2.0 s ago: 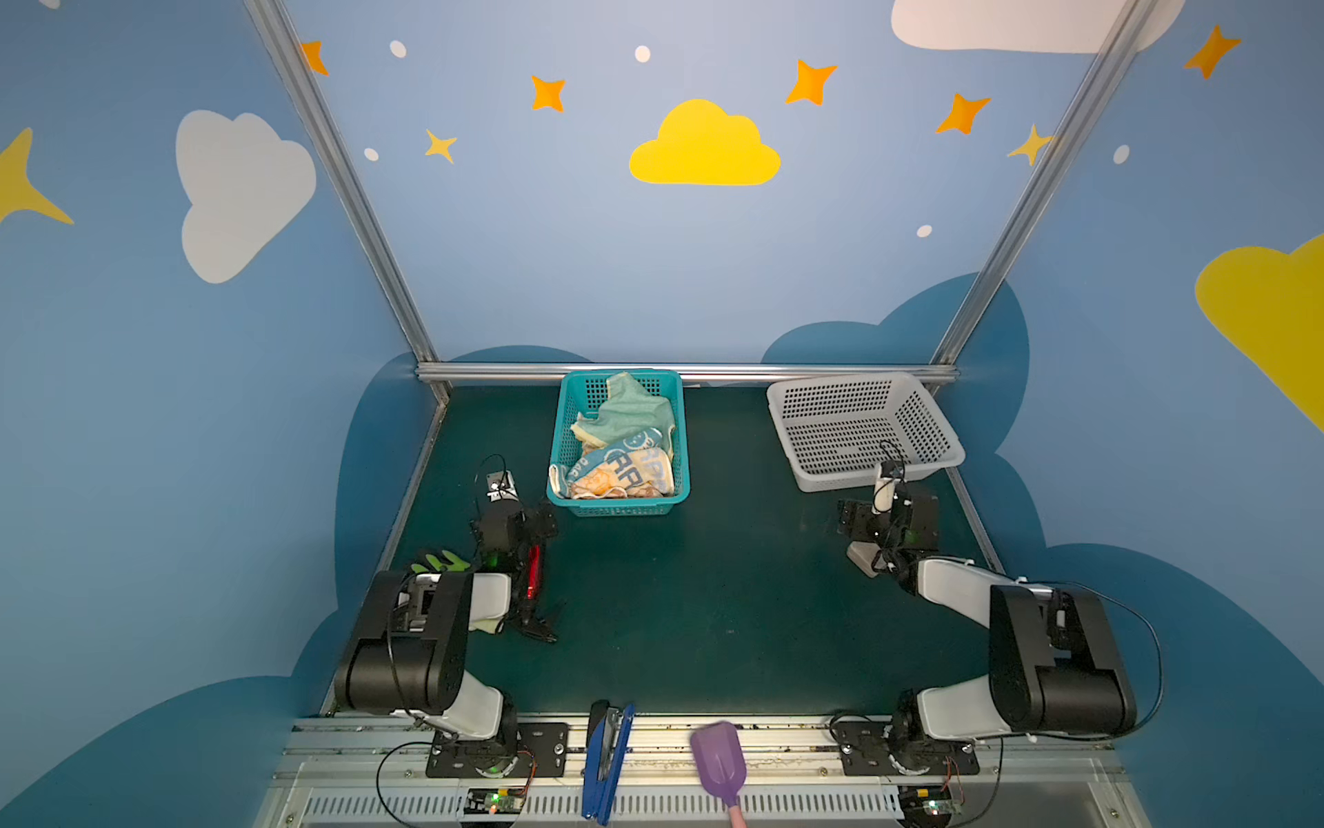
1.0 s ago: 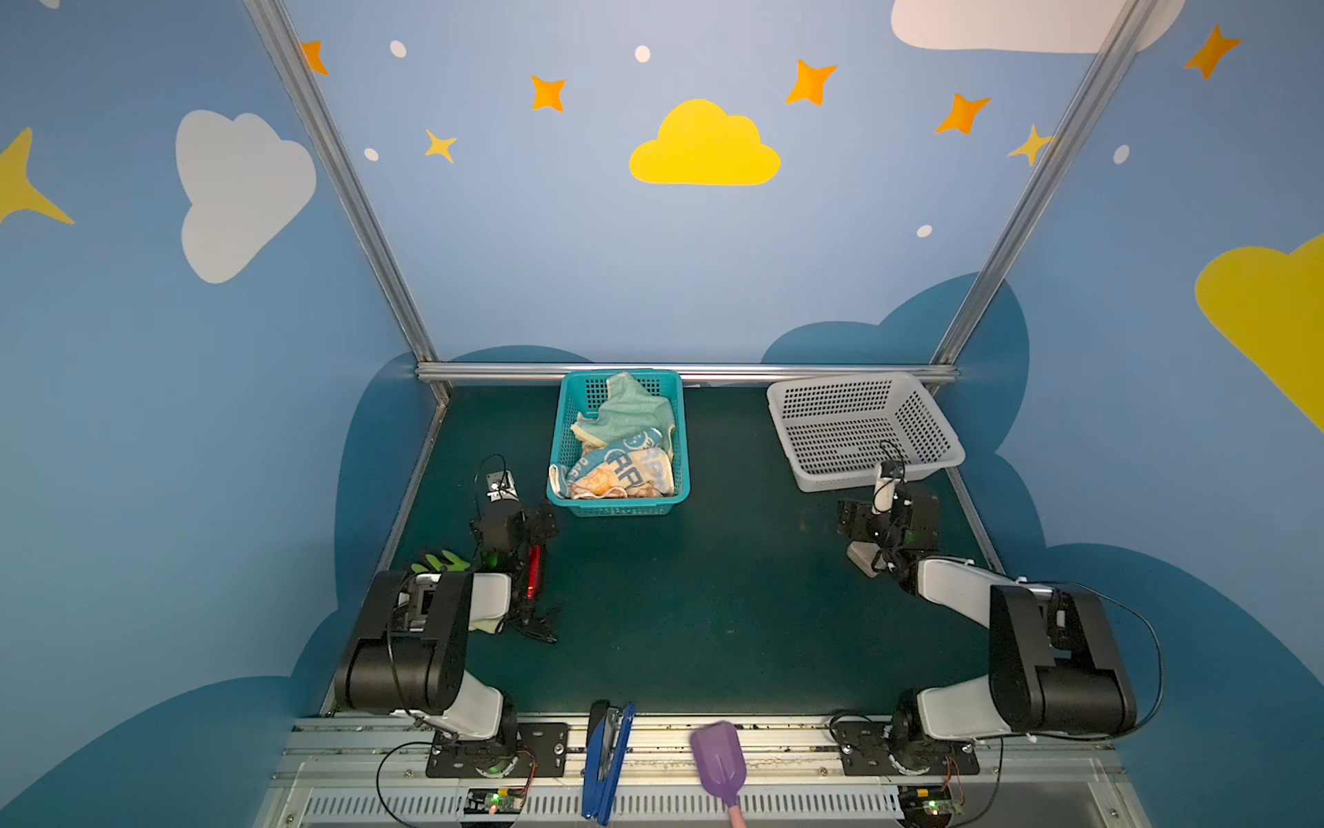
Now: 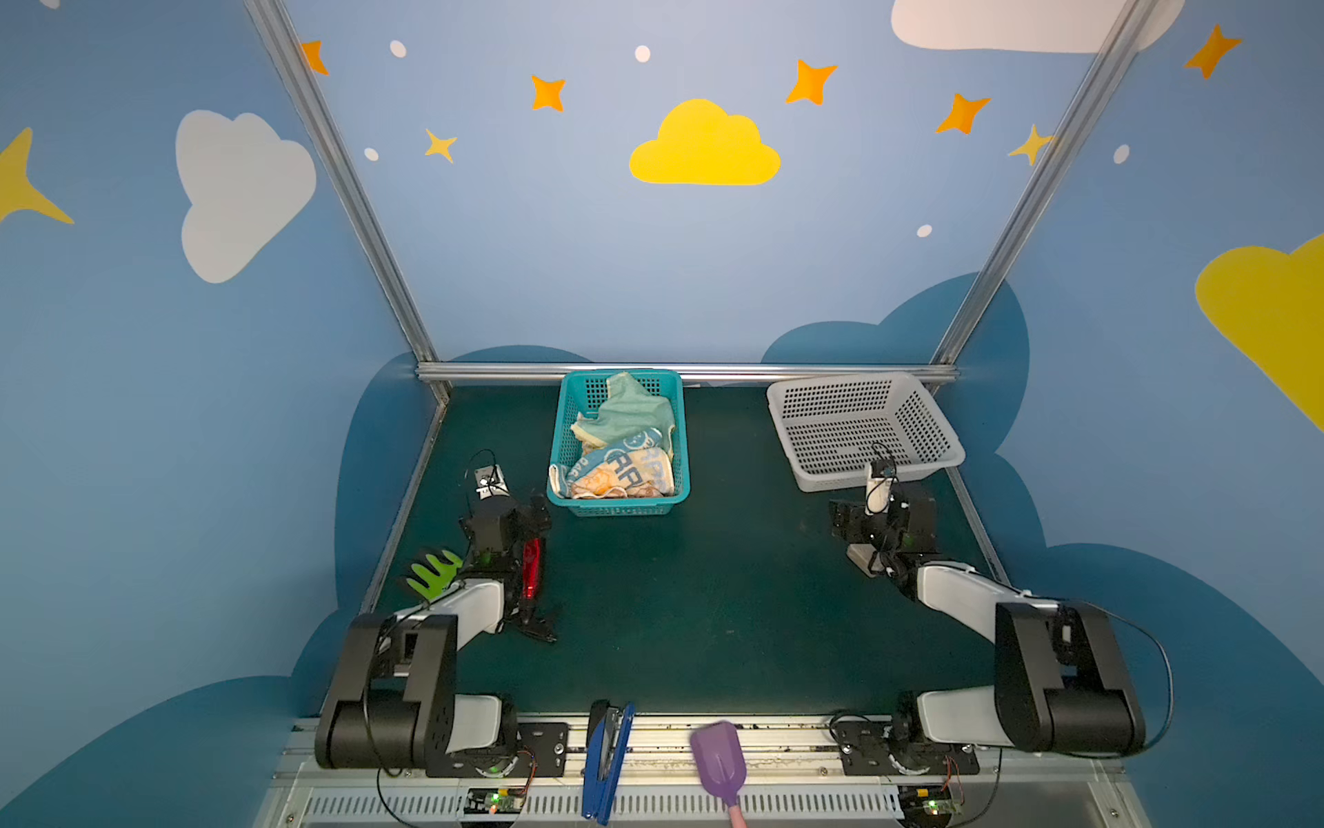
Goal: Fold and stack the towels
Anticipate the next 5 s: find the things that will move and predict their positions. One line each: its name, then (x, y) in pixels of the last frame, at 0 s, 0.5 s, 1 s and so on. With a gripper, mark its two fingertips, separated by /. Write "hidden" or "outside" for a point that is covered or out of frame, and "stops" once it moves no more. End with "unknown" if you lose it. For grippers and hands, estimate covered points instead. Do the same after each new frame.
striped RABBIT towel: (627, 476) (627, 476) (627, 476) (627, 476) (627, 476) (627, 476) (627, 476) (628, 476) (636, 470) (653, 474) (693, 472)
robot's left gripper: (486, 504)/(537, 495) (470, 505)/(524, 488) (522, 504)/(574, 492) (565, 493)/(616, 488) (594, 461)/(645, 460) (614, 452)/(658, 450) (618, 466)/(640, 464) (628, 462)/(628, 462) (644, 434)/(644, 434) (666, 437)/(666, 437) (672, 430)/(672, 430)
robot's right gripper: (834, 503)/(875, 503) (839, 489)/(885, 489) (813, 483)/(856, 483) (772, 495)/(815, 488) (745, 495)/(787, 483) (741, 490)/(783, 479) (736, 491)/(778, 481) (734, 494)/(775, 484) (719, 497)/(757, 485) (663, 477)/(693, 459) (661, 436)/(664, 434)

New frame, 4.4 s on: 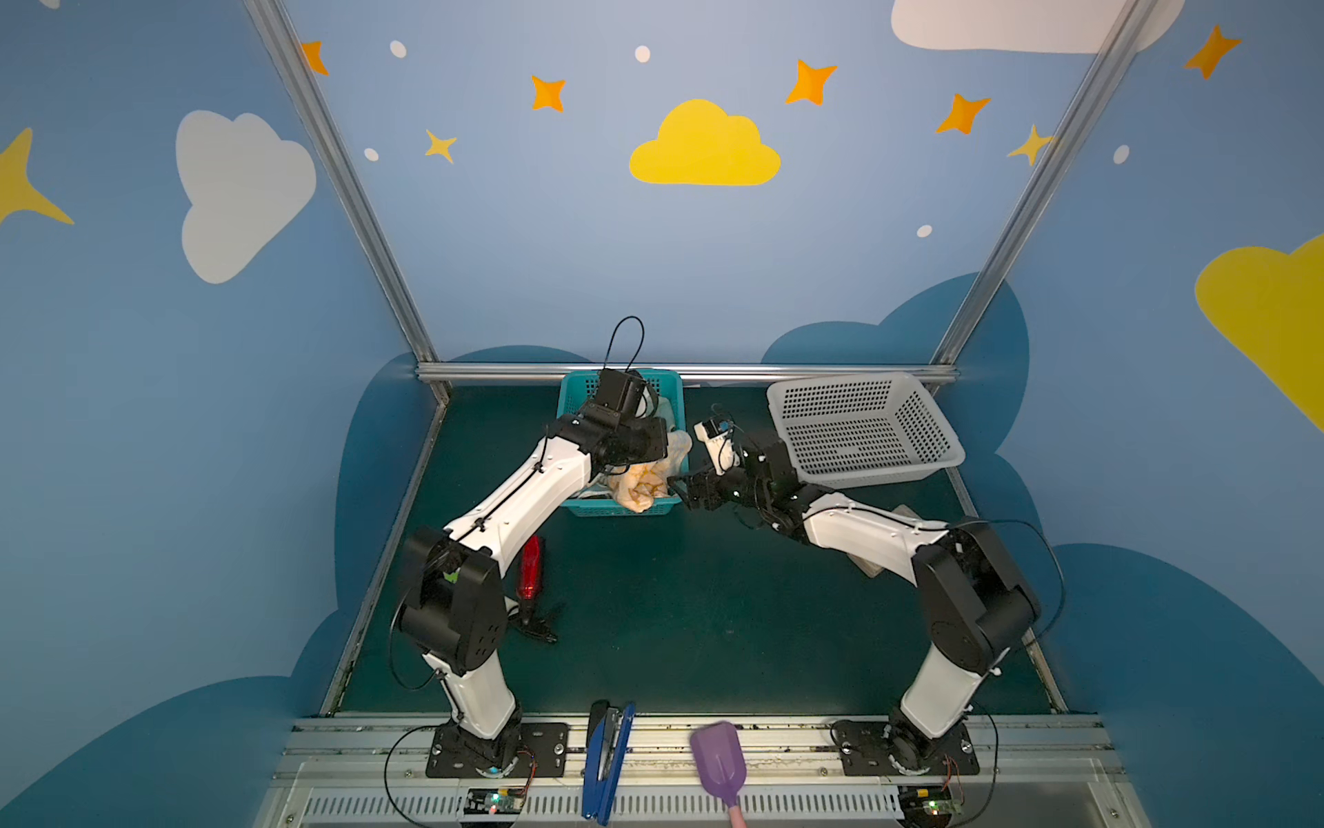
striped RABBIT towel: (645, 474) (685, 473) (725, 471) (765, 470) (767, 501) (768, 522) (726, 533) (696, 539) (683, 535) stops
teal plastic basket: (619, 441) (619, 441) (619, 441) (619, 441) (617, 441) (590, 439) (561, 438) (544, 437) stops
mint green towel: (625, 416) (625, 416) (625, 416) (625, 416) (623, 416) (602, 414) (576, 413) (561, 412) stops
blue patterned towel: (610, 460) (610, 460) (610, 460) (610, 460) (609, 460) (579, 462) (550, 462) (532, 462) stops
robot's left gripper: (662, 441)/(662, 441) (673, 429)/(673, 429) (641, 427)/(675, 426) (658, 438)/(695, 439) (667, 421)/(703, 425) (623, 449)/(658, 453) (576, 452)/(614, 452) (591, 438)/(637, 438) (600, 439)/(647, 438) (643, 468)/(687, 484) (703, 478)/(728, 523)
robot's right gripper: (671, 480)/(702, 462) (655, 443)/(672, 432) (691, 435)/(691, 435) (779, 433)/(780, 433) (789, 483)/(789, 483) (788, 489)/(789, 489) (737, 494)/(737, 494) (692, 509)/(708, 502) (699, 519)/(732, 505) (746, 523)/(776, 519) (798, 507)/(831, 510)

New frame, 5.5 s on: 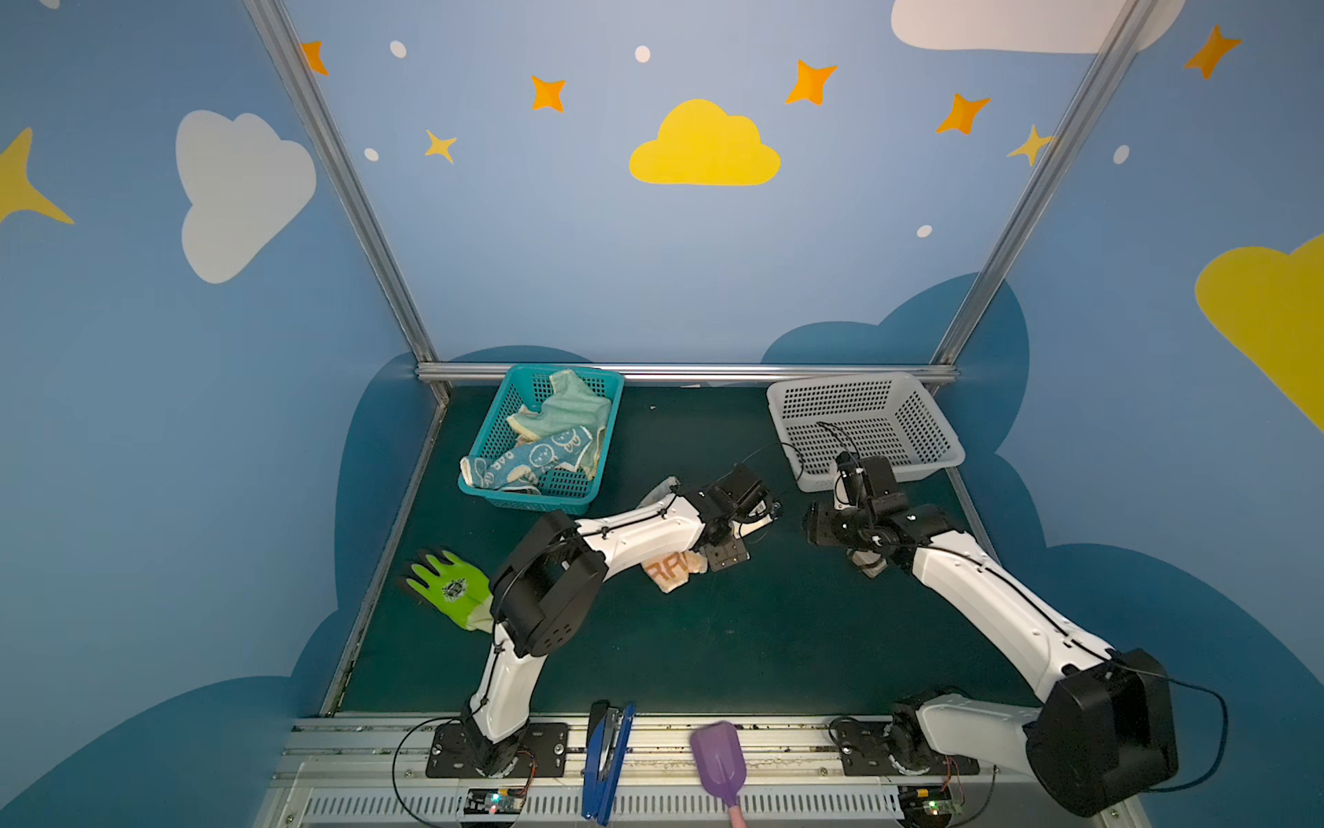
striped RABBIT towel: (681, 536) (681, 536) (681, 538) (681, 544) (702, 556) stops
robot's left gripper: (720, 513)/(732, 551) (718, 526)/(727, 558) (720, 535)/(724, 546) (726, 529)/(726, 529) (736, 493)/(736, 493) (735, 505)/(735, 505) (724, 505)/(725, 505) (719, 504)/(719, 504) (683, 479)/(707, 508) (677, 468)/(700, 511) (700, 473)/(716, 516)
robot's right gripper: (807, 520)/(839, 523) (808, 521)/(838, 524) (808, 522)/(838, 524) (807, 523)/(838, 525) (787, 507)/(815, 497) (756, 508)/(775, 489) (736, 517)/(750, 501) (722, 517)/(722, 517) stops

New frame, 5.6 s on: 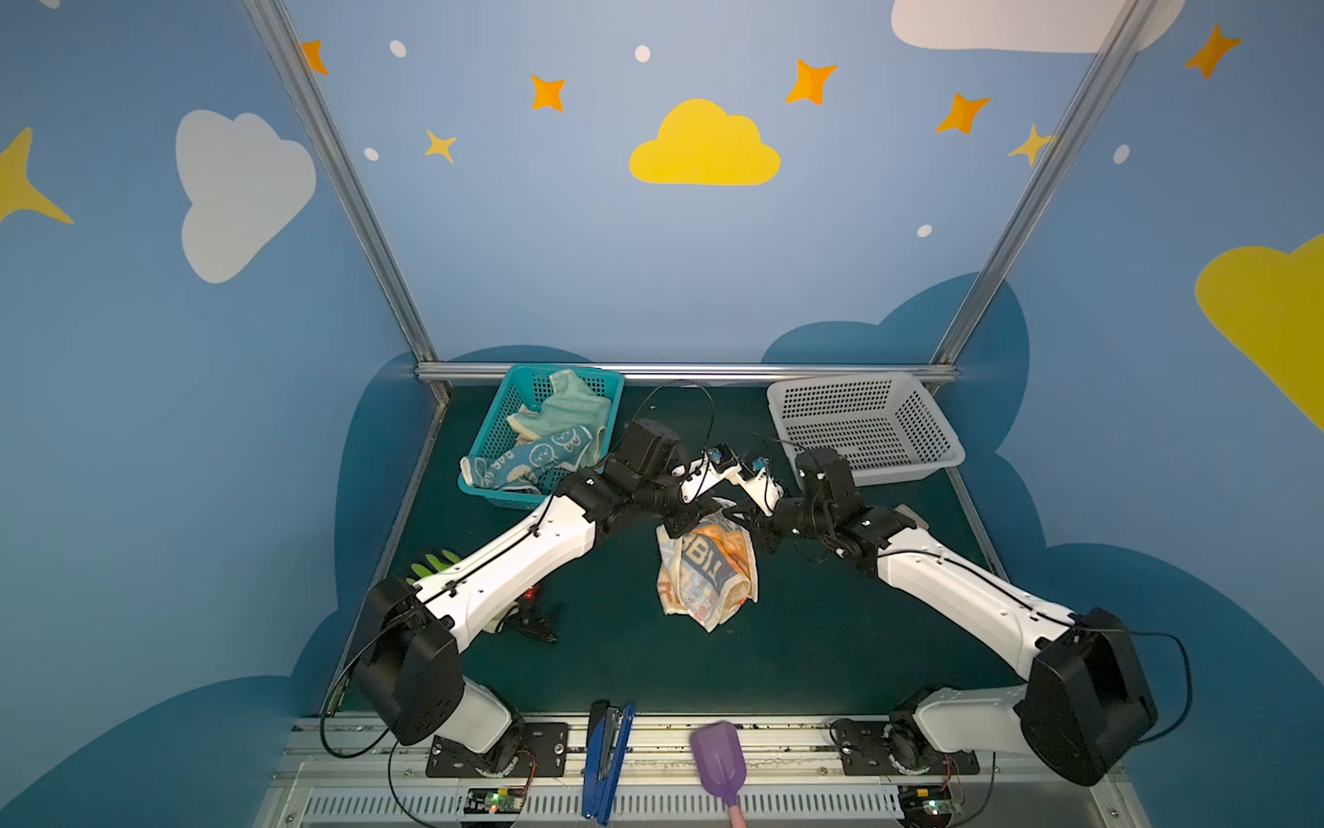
striped RABBIT towel: (708, 565) (705, 558) (703, 552) (701, 546) (707, 528) (726, 490) (713, 500) (712, 524) (710, 548) (693, 532) (691, 531)
robot's left gripper: (715, 493)/(720, 505) (716, 487)/(716, 487) (708, 478)/(708, 478) (703, 476)/(703, 476) (694, 457)/(694, 457) (681, 403)/(681, 403) (656, 410)/(657, 410) (644, 436)/(644, 436) (645, 418)/(646, 418) (644, 412)/(644, 412) (647, 407)/(647, 407)
robot's right gripper: (724, 513)/(724, 513) (722, 510)/(728, 502) (734, 538)/(741, 534) (750, 552)/(753, 550) (756, 516)/(756, 516) (792, 431)/(793, 431) (817, 432)/(818, 432) (839, 450)/(840, 449) (790, 422)/(790, 422) (756, 422)/(756, 421) (751, 412)/(751, 412)

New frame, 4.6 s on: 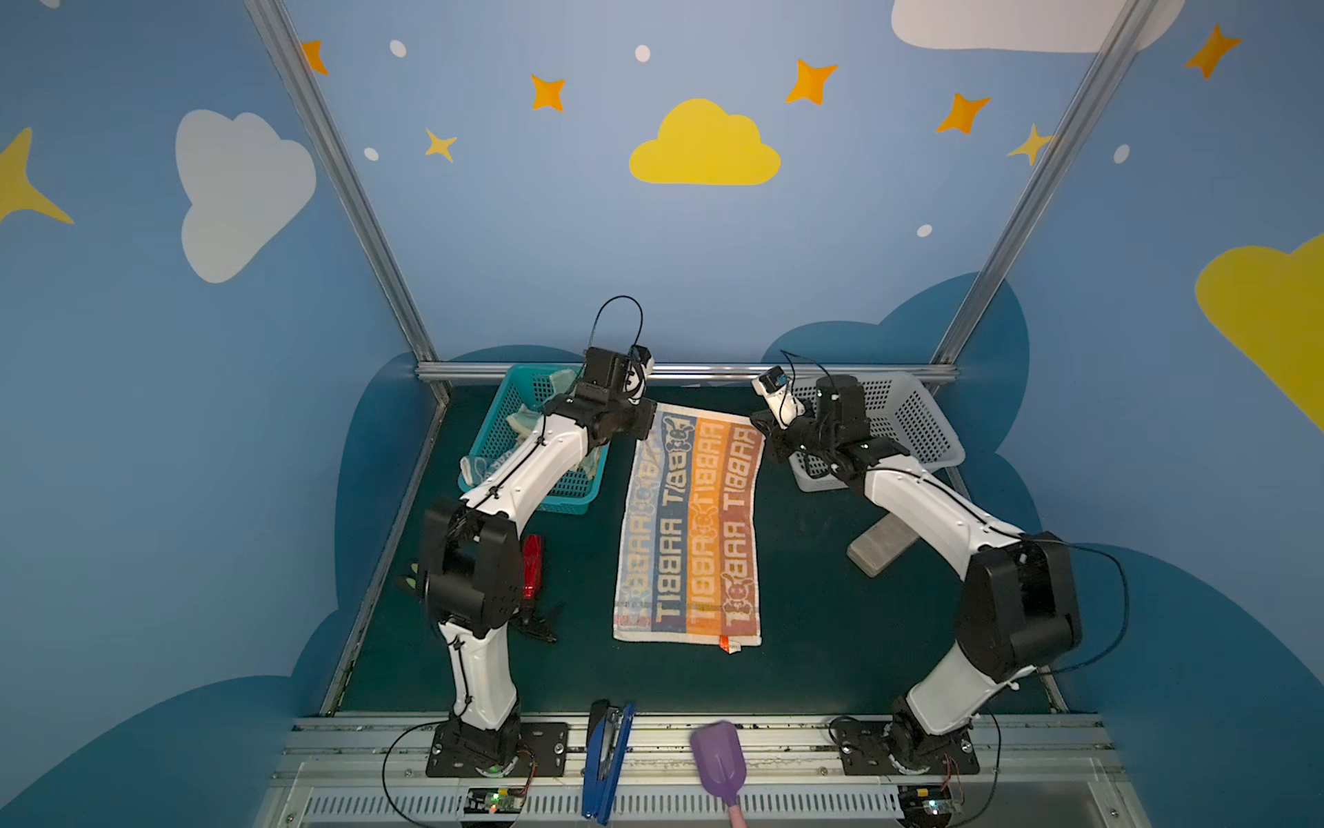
striped RABBIT towel: (691, 530) (691, 534) (691, 554) (691, 572) (691, 582) stops
robot's left gripper: (645, 410)/(645, 410) (646, 412)/(646, 412) (643, 453)/(644, 453) (644, 502)/(644, 502) (643, 518)/(643, 518) (640, 558)/(640, 559) (620, 574)/(644, 580) (608, 565)/(638, 571) (608, 563)/(640, 569) (637, 561)/(663, 567) (634, 575)/(661, 580)
robot's right gripper: (754, 419)/(754, 419) (750, 416)/(751, 416) (757, 468)/(757, 467) (756, 532)/(756, 532) (758, 547)/(758, 547) (752, 593)/(753, 593) (743, 622)/(747, 620) (733, 661)/(744, 653) (740, 641)/(755, 631) (724, 600)/(742, 591) (689, 592)/(709, 582)

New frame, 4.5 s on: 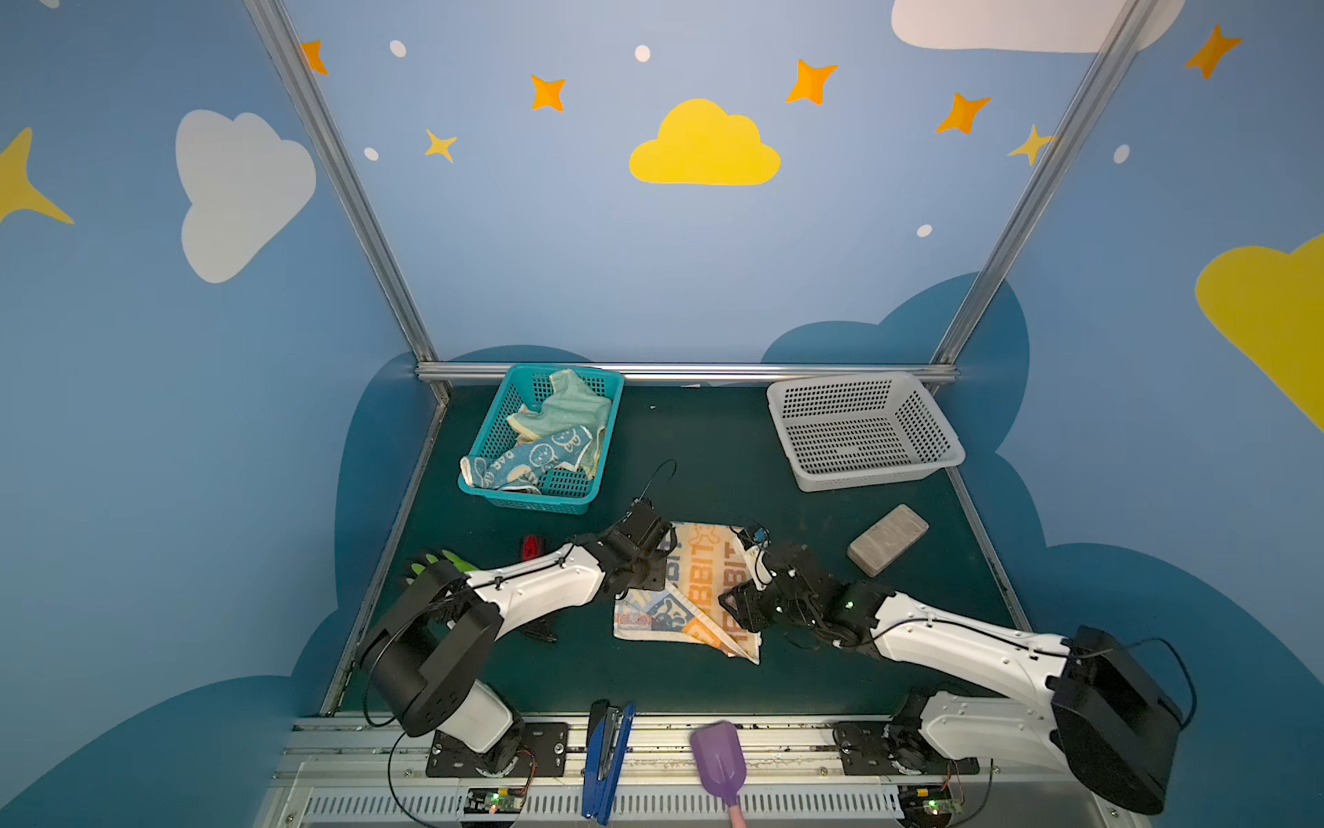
robot's left gripper: (638, 564)/(664, 569) (634, 576)/(660, 580) (607, 566)/(645, 568) (581, 553)/(634, 554) (577, 551)/(630, 551) (586, 515)/(638, 517) (619, 490)/(653, 499) (620, 509)/(648, 518) (620, 519)/(645, 526) (631, 521)/(641, 524) (649, 519)/(650, 519)
robot's right gripper: (722, 599)/(740, 591) (686, 592)/(707, 582) (671, 611)/(689, 602) (654, 640)/(667, 627) (653, 668)/(665, 652) (699, 551)/(719, 539) (740, 520)/(758, 505) (744, 531)/(759, 516) (750, 536)/(755, 529) (752, 533)/(753, 533) (756, 521)/(756, 521)

